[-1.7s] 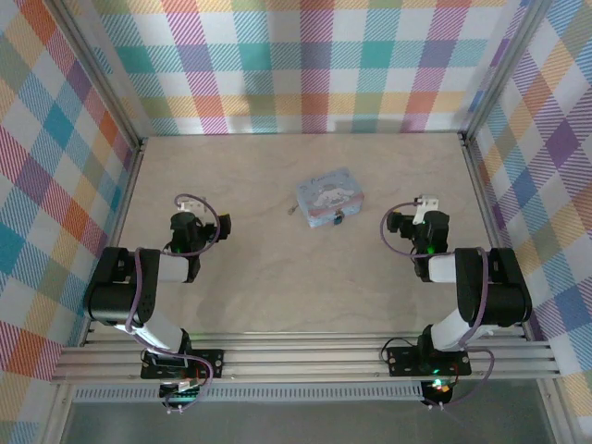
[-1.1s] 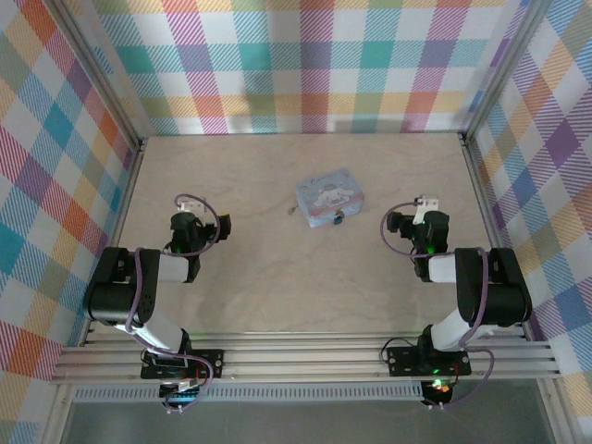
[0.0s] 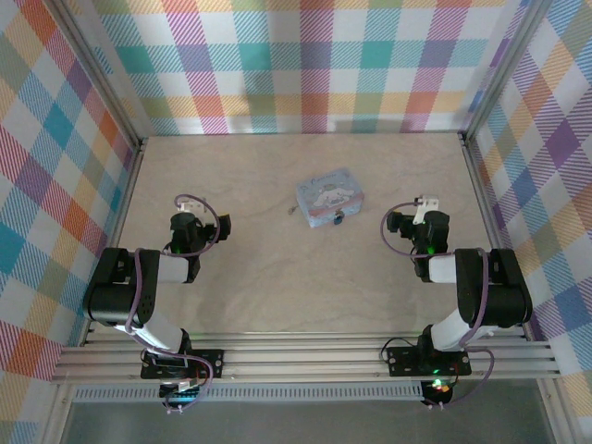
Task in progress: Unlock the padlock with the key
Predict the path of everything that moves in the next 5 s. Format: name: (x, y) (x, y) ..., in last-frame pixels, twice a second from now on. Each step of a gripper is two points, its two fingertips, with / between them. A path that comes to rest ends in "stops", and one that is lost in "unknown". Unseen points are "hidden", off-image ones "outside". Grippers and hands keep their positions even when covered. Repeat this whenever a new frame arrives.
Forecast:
light blue tin box: (330, 197) (330, 197) (330, 197) (331, 197) (332, 201) (330, 218) (323, 238) (321, 235) (297, 238) (256, 230) (235, 223)
small teal padlock: (339, 218) (339, 218) (339, 218) (339, 218) (339, 222) (329, 242) (322, 264) (321, 261) (299, 262) (265, 250) (248, 240)
robot's left gripper: (192, 216)/(222, 215) (187, 211)/(218, 208) (214, 206)/(236, 191) (286, 206)/(302, 193) (307, 211)/(317, 202) (300, 217)/(310, 210) (289, 243)/(305, 235) (294, 239)/(310, 231) (268, 243)/(286, 236) (225, 243)/(243, 233) (212, 242)/(229, 230)
robot's right gripper: (395, 210)/(426, 212) (392, 200)/(423, 201) (376, 169)/(401, 178) (354, 177)/(371, 184) (350, 192)/(360, 197) (346, 223)/(356, 228) (337, 241)/(354, 249) (334, 230)/(350, 238) (308, 231)/(322, 235) (262, 218)/(276, 220) (238, 201)/(252, 204)

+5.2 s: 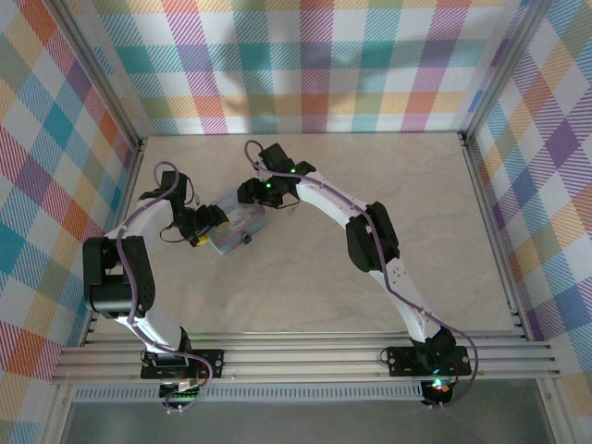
small teal padlock: (246, 239) (232, 238) (231, 237) (231, 237) (231, 237) (231, 237) (231, 237) (231, 237) (231, 237) (231, 237) hidden
robot's left gripper: (210, 237)/(225, 224) (201, 219)/(218, 204) (196, 208)/(214, 193) (247, 200)/(265, 195) (231, 221)/(250, 216) (229, 223)/(249, 219) (229, 225)/(249, 221) (228, 225)/(248, 221) (228, 225)/(248, 221) (227, 231)/(246, 227) (230, 248)/(249, 242)
robot's right gripper: (239, 202)/(255, 204) (239, 207)/(258, 209) (257, 197)/(276, 198) (299, 212)/(312, 213) (286, 202)/(293, 199) (285, 218)/(292, 214) (289, 213)/(296, 209) (283, 204)/(293, 199) (288, 212)/(295, 208) (304, 228)/(307, 226) (307, 234)/(312, 232)

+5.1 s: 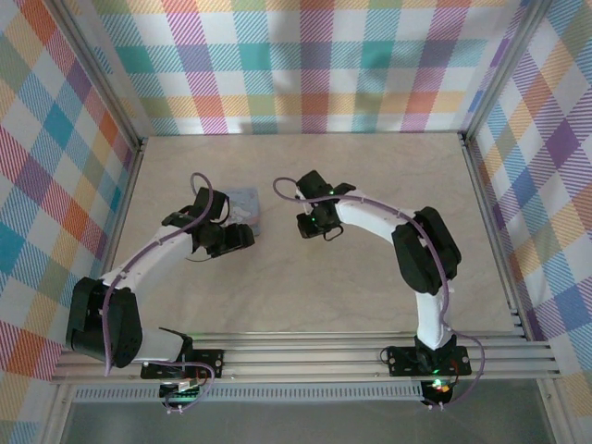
robot's left gripper: (231, 247)/(249, 242) (232, 246)/(250, 240) (234, 246)/(252, 240) (237, 234)/(253, 229) (262, 234)/(271, 224) (284, 229)/(290, 221) (294, 242)/(300, 235) (295, 239)/(302, 232) (300, 239)/(304, 233) (298, 238)/(298, 238) (298, 227)/(298, 227)
robot's right gripper: (305, 232)/(312, 229) (297, 228)/(304, 225) (303, 231)/(306, 229) (313, 235)/(313, 235) (310, 236)/(310, 236) (299, 242)/(299, 242) (301, 242)/(301, 242) (301, 242)/(301, 242) (300, 241)/(300, 241) (299, 243)/(300, 243) (311, 236)/(320, 234)

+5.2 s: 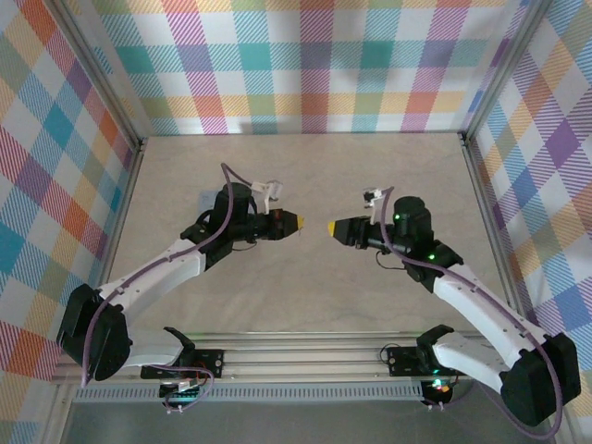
small metal key: (300, 230) (311, 234) (313, 236) (315, 235) (317, 232) (319, 229) (323, 233) (328, 237) hidden hidden hidden
robot's left gripper: (302, 222)/(302, 222) (314, 227)/(314, 227) (316, 230)/(316, 230) (317, 229)/(317, 229) (318, 229)/(318, 229) (296, 219)/(303, 226) (307, 224)/(316, 236) (313, 232)/(322, 246) (326, 236)/(332, 249) (326, 237)/(326, 237) (318, 232)/(318, 232)
robot's right gripper: (328, 226)/(336, 224) (325, 226)/(328, 226) (323, 224)/(325, 224) (320, 225)/(321, 225) (320, 225)/(320, 225) (324, 223)/(325, 224) (330, 231)/(330, 231) (332, 232)/(332, 232) (333, 231)/(333, 231) (333, 230)/(333, 231) (340, 221)/(355, 222)

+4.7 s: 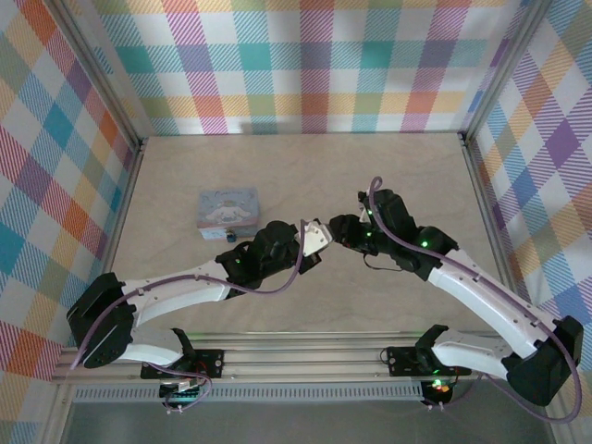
light blue tin box: (228, 214) (228, 214) (228, 214) (228, 214) (228, 214) (228, 214) (228, 214) (237, 213) (258, 214) (281, 217) (300, 220)
small teal padlock: (231, 237) hidden hidden hidden hidden hidden (231, 237) (238, 236) (256, 236) (280, 240) (300, 243)
small metal key: hidden (320, 236) (323, 246) (325, 250) (325, 247) (325, 242) (319, 234) (312, 232) (317, 240) (323, 236) (329, 230)
robot's left gripper: (326, 237)/(326, 237) (315, 233)/(315, 233) (322, 247)/(322, 247) (322, 252)/(322, 252) (322, 250)/(322, 250) (299, 225)/(308, 235) (189, 219)/(213, 209) (195, 216)/(210, 205) (242, 210)/(255, 202) (268, 211)/(284, 205) (291, 206)/(301, 208)
robot's right gripper: (328, 228)/(338, 232) (338, 222)/(350, 219) (322, 234)/(328, 230) (322, 236)/(326, 232) (319, 237)/(320, 236) (325, 230)/(325, 230) (319, 228)/(319, 228) (308, 223)/(309, 223) (316, 234)/(317, 234) (322, 233)/(323, 233) (329, 221)/(329, 221)

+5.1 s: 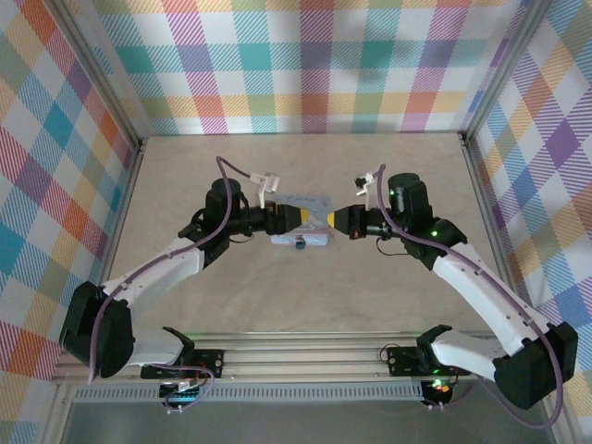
small metal key: (330, 228) (327, 222) (328, 222) (330, 222) (330, 223) (321, 228) (301, 238) (275, 260) (270, 272) stops
robot's left gripper: (299, 212)/(308, 214) (319, 219)/(321, 223) (326, 225)/(327, 228) (328, 226)/(329, 228) (327, 224)/(329, 226) (328, 225)/(328, 225) (300, 237)/(300, 237) (270, 261)/(270, 261) (267, 276)/(267, 276) stops
robot's right gripper: (329, 218)/(330, 218) (328, 211)/(328, 211) (328, 209)/(329, 209) (329, 211)/(329, 211) (328, 213)/(328, 213) (328, 213)/(328, 213) (328, 214)/(336, 215) (293, 256)/(306, 255) (288, 243)/(304, 242) (292, 243)/(308, 242) (296, 240)/(307, 240)

